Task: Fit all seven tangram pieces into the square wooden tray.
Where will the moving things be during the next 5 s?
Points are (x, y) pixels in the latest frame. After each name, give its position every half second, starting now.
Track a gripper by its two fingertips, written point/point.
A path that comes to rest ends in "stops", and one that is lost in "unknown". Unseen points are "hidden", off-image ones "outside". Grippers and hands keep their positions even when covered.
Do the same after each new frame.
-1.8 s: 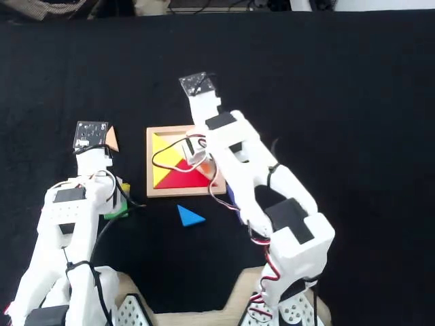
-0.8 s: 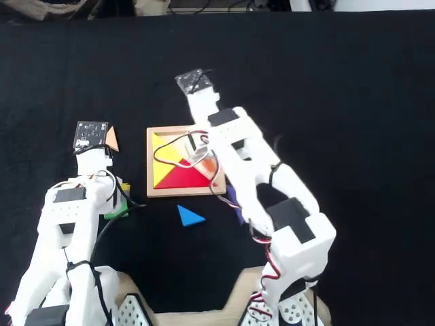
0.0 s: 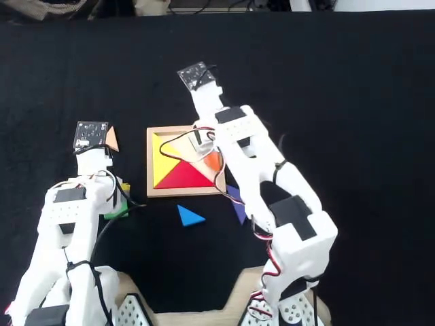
right gripper: (222, 148)/(207, 153) (215, 147)/(201, 152) (213, 149)/(200, 153) (211, 153)/(198, 158) (208, 157)/(197, 162) (211, 156)/(200, 161) (224, 164)/(213, 169) (243, 180)/(232, 184) (263, 195)/(250, 199) (266, 200)/(254, 205) (275, 199)/(262, 201)

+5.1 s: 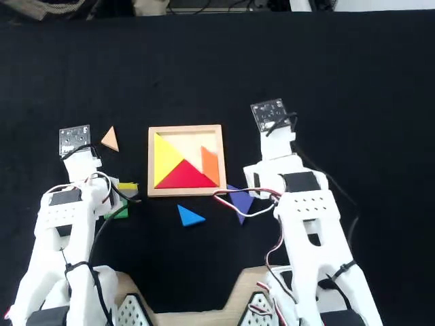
left gripper: (90, 200)/(136, 190) (89, 198)/(120, 192) (87, 197)/(103, 194) (87, 196)/(97, 195) stops
right gripper: (277, 198)/(264, 200) (277, 198)/(264, 200) (277, 198)/(264, 200) (277, 198)/(264, 200) (277, 198)/(264, 200) (277, 199)/(264, 201) (277, 200)/(264, 202) (277, 206)/(265, 209) (278, 212)/(266, 215) stops

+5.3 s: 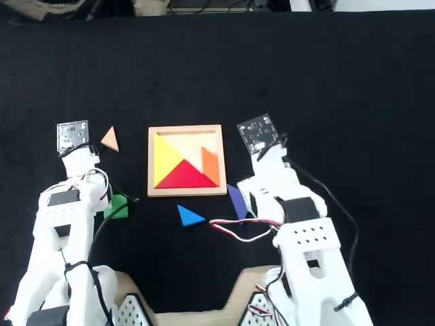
left gripper: (88, 196)/(98, 194) (88, 196)/(116, 188) stops
right gripper: (277, 211)/(264, 215) (277, 212)/(264, 216) (274, 213)/(261, 218) (272, 211)/(258, 217) (258, 206)/(241, 214) (249, 209)/(230, 219) (248, 206)/(228, 217) (247, 208)/(227, 218) stops

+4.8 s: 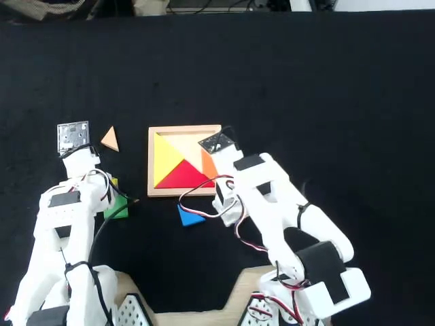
purple triangle: hidden (240, 198) (244, 194) (244, 194) (243, 195) (243, 196) (243, 195) (244, 195) (239, 180) (232, 162) (225, 147)
right gripper: (247, 213)/(228, 224) (248, 205)/(228, 216) (251, 200)/(234, 210) (249, 195)/(234, 206) (246, 193)/(228, 204) (244, 192)/(225, 204) (245, 192)/(227, 203) (245, 191)/(229, 203) (240, 176)/(225, 187) (233, 157)/(219, 168) (225, 142)/(212, 152)

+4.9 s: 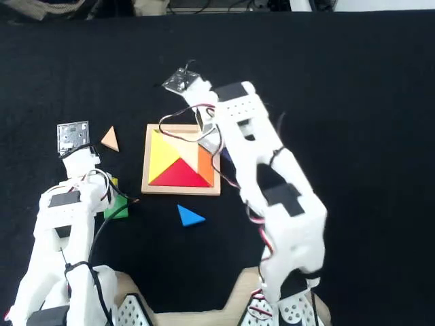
purple triangle: (227, 147) (216, 143) (209, 140) (207, 140) (204, 140) stops
right gripper: (227, 143)/(214, 153) (216, 139)/(204, 149) (210, 136)/(198, 145) (208, 136)/(195, 145) (205, 137)/(192, 147) (206, 136)/(194, 145) (208, 134)/(195, 143) (227, 131)/(214, 140) (258, 138)/(242, 147) (262, 158)/(243, 165) (269, 166)/(246, 170)

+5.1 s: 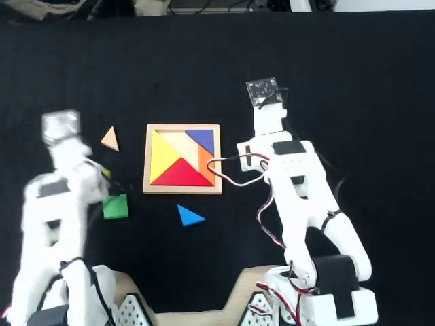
left gripper: (82, 187)/(109, 180) (86, 165)/(111, 158) (92, 146)/(116, 139) (95, 144)/(121, 136) (96, 138)/(122, 131) (96, 138)/(122, 132) (95, 140)/(121, 135) (95, 139)/(120, 135) (96, 139)/(120, 136) (96, 139)/(118, 137) (97, 139)/(116, 138)
right gripper: (271, 168)/(247, 171) (269, 173)/(245, 178) (268, 177)/(244, 183) (267, 172)/(243, 176) stops

